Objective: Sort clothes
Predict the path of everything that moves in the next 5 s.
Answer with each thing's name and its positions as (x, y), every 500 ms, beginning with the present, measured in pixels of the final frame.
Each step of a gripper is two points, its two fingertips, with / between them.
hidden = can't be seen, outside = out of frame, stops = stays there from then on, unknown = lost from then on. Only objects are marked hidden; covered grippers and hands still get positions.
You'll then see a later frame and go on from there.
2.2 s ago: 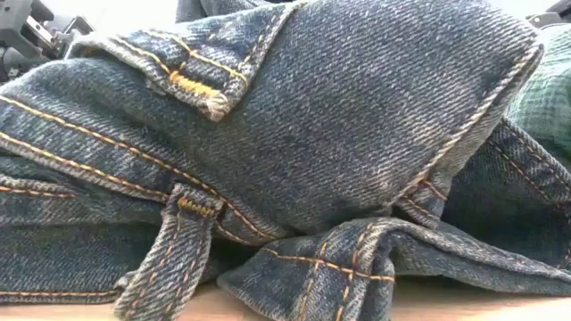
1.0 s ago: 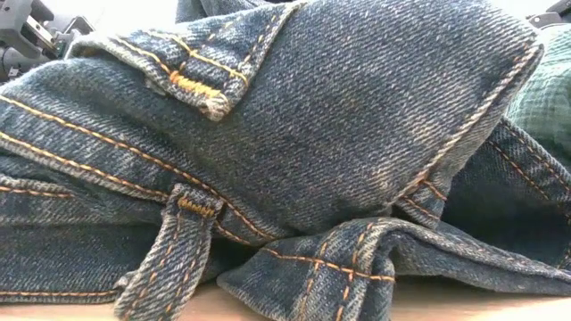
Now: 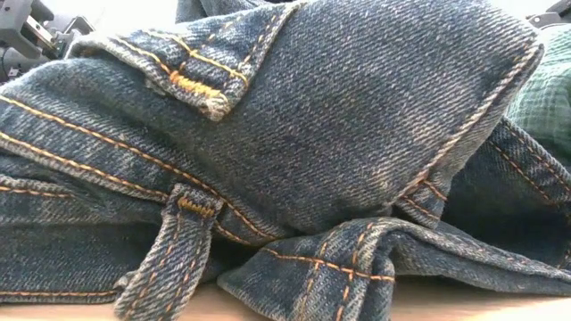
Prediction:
robot's left gripper: (142, 71)/(137, 64) (143, 71)/(137, 64) (150, 41)/(146, 35) (150, 38)/(147, 31) (139, 52)/(137, 45) (135, 22)/(133, 13) (119, 8)/(117, 1) outside outside outside (121, 18)/(119, 6)

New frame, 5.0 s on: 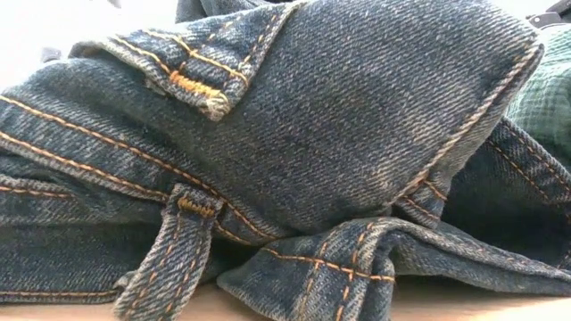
white garment: hidden hidden hidden hidden hidden hidden hidden hidden hidden (107, 40) (85, 19)
robot's left gripper: (121, 18)/(119, 6) (135, 77)/(138, 68) (142, 101)/(143, 95) (157, 123)/(159, 118) (154, 155)/(157, 152) (145, 180)/(148, 178) (140, 205)/(145, 204) (142, 166)/(142, 166) (139, 91)/(139, 91) (155, 8)/(155, 8) outside

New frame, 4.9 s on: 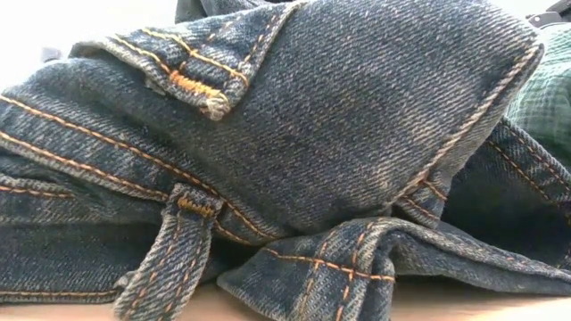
robot's left gripper: outside outside outside outside outside (247, 47)/(248, 44) (270, 57)/(272, 49) (258, 30)/(259, 21) (209, 24)/(209, 17) (168, 47)/(167, 40) (166, 88)/(165, 81)

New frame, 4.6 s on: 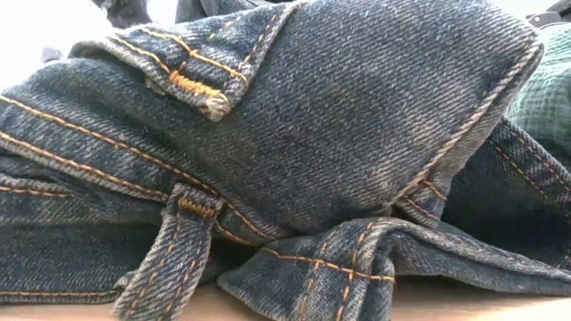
white garment: hidden hidden hidden hidden hidden (134, 29) (101, 21) (40, 27) hidden hidden hidden
robot's left gripper: (166, 56)/(166, 49) (166, 87)/(165, 80) (171, 96)/(169, 90) (176, 115)/(175, 109) (174, 98)/(174, 98) outside outside outside (294, 10)/(294, 9) (294, 64)/(294, 64) (292, 83)/(295, 78)

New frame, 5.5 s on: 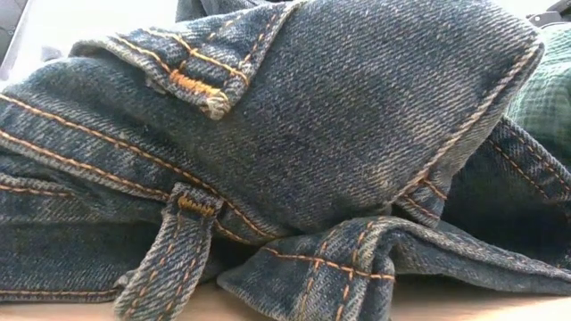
green muslin cloth: (546, 100) (546, 100) (546, 100) (546, 98) (546, 96) (543, 86) (550, 132) stops
robot's left gripper: (260, 99)/(265, 96) (264, 79)/(269, 74) (268, 75)/(272, 71) (267, 61)/(269, 55) (236, 45)/(238, 40) (219, 23)/(221, 19) (197, 27)/(198, 19) (147, 0)/outside outside outside outside
robot's right gripper: (440, 87)/(432, 95) (440, 87)/(432, 95) (440, 87)/(432, 95) (434, 78)/(430, 88) (443, 95)/(440, 97) (424, 69)/(421, 66) (417, 23)/(413, 24) outside outside (514, 12)/(553, 19) (560, 109)/outside

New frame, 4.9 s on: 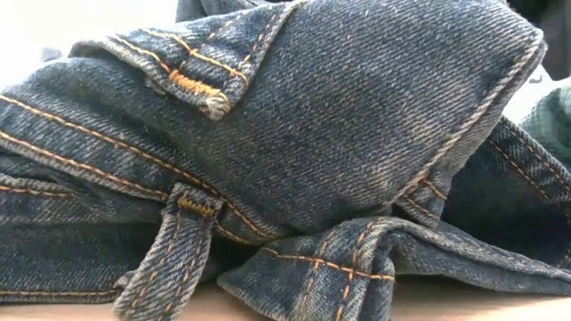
green muslin cloth: (550, 132) (551, 138) (543, 107) (543, 93) (542, 85) hidden hidden hidden hidden hidden hidden
robot's left gripper: outside outside outside outside outside outside outside (147, 13)/(142, 1) (154, 16)/(147, 3) (157, 20)/(151, 7) outside
robot's right gripper: (567, 81)/outside outside outside outside outside outside outside outside (311, 21)/(312, 22) (301, 84)/(302, 84) (294, 106)/(297, 108)

